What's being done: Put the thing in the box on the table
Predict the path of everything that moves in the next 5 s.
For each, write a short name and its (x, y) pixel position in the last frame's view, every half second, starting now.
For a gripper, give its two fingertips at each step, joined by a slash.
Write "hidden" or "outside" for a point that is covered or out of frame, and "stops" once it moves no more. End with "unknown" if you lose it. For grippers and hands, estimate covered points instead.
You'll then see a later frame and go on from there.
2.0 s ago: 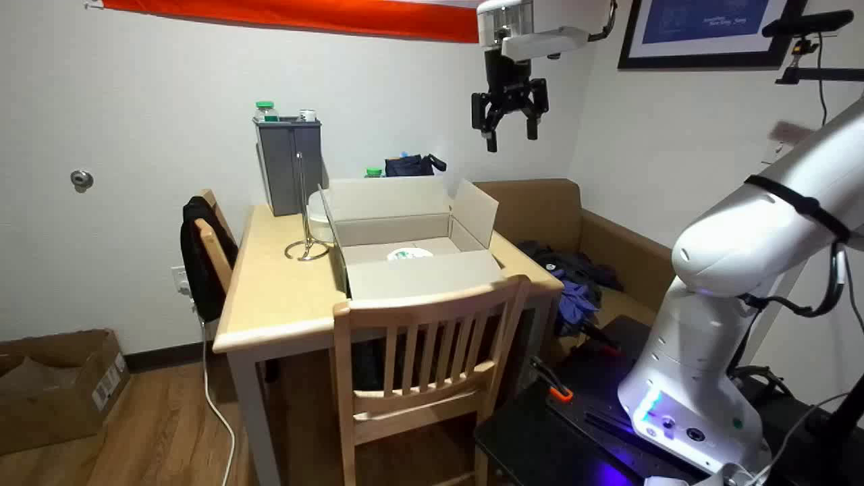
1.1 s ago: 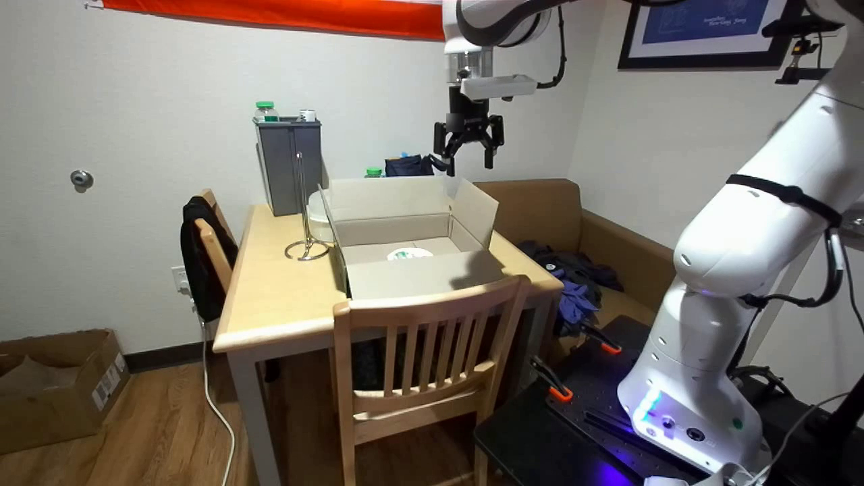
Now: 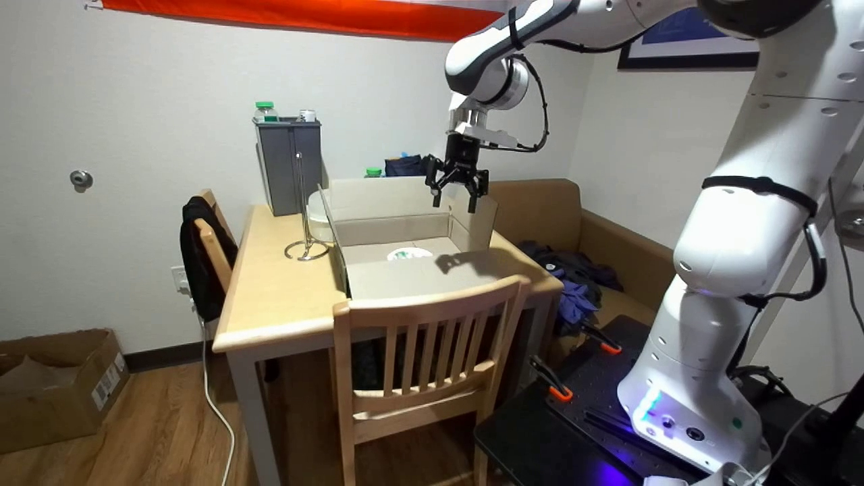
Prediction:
gripper: (470, 213)/(438, 208) (459, 226)/(429, 216) (456, 226)/(426, 216) (437, 229)/(409, 218) (435, 235)/(408, 228) (439, 242)/(414, 235) (442, 244)/(418, 235) (440, 244)/(416, 232) (441, 248)/(416, 237) (440, 254)/(416, 243) (438, 239)/(413, 231)

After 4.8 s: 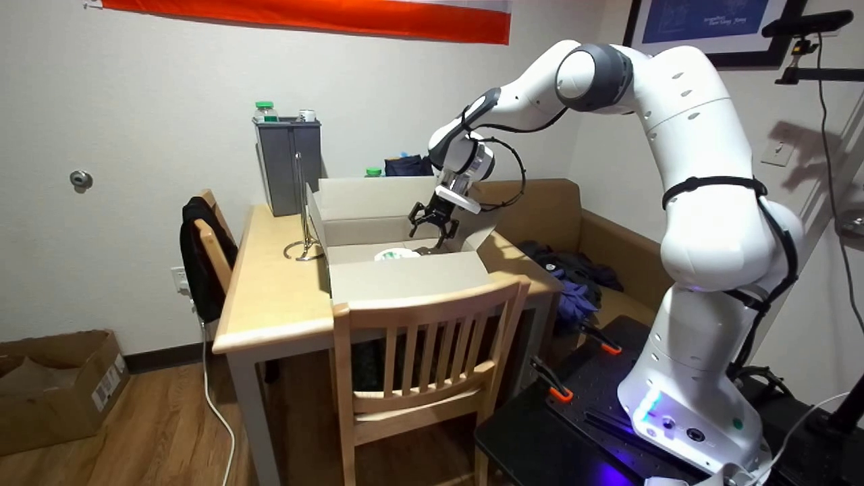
gripper: (438, 248)/(413, 238) (438, 224)/(411, 218) (431, 211)/(403, 207) (419, 215)/(392, 213) (420, 213)/(397, 214) (417, 222)/(396, 222) (416, 227)/(395, 227) (416, 235)/(396, 233) (410, 242)/(391, 240) (410, 248)/(391, 247) (411, 249)/(392, 248)

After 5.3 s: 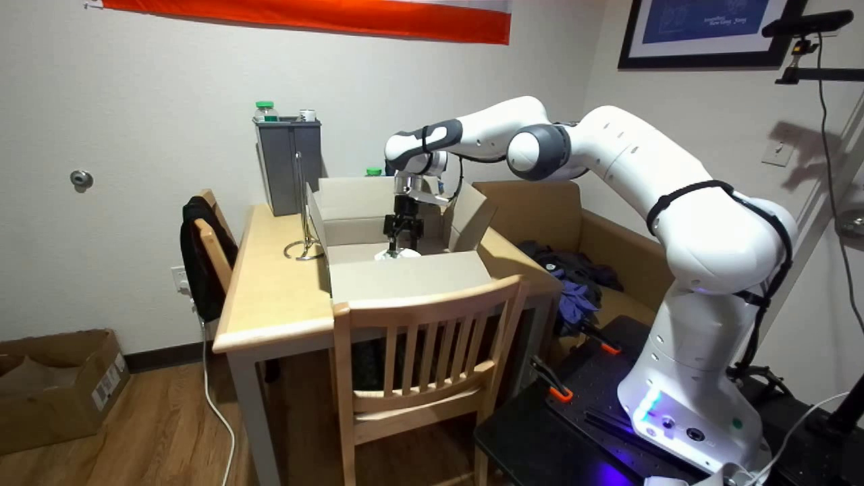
white patterned dish: (397, 258) (395, 258) (394, 259) (392, 258) (390, 254) (391, 249) (396, 242) (396, 224) (409, 197) (428, 167) (456, 156)
gripper: (413, 252)/(394, 251) (409, 256)/(401, 255) (407, 253)/(405, 253) (406, 252)/(405, 252) (403, 240)/(402, 240) (401, 231)/(400, 230) (402, 222)/(402, 222) (403, 206)/(403, 206) (416, 178)/(415, 178) (434, 146)/(433, 146) (467, 137)/(466, 137)

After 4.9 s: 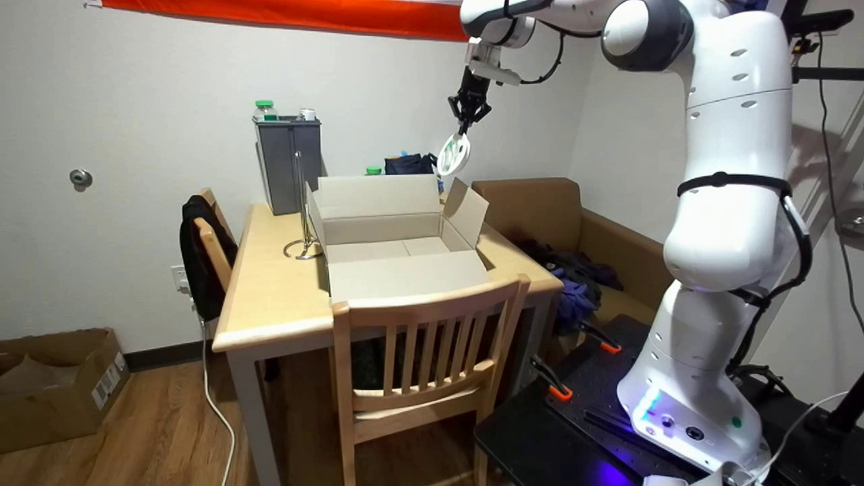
white patterned dish: (454, 154) (475, 172) (483, 192) (479, 203) (480, 215) (484, 223) (486, 230) (484, 237) (481, 244) stops
gripper: (462, 136)/(461, 136) (495, 151)/(494, 151) (495, 176)/(494, 175) (490, 185)/(489, 184) (489, 200)/(488, 199) (503, 211)/(502, 210) (496, 213)/(495, 212) (488, 233)/(487, 232) (495, 237)/(494, 237) (507, 239)/(506, 239) (512, 240)/(499, 233)

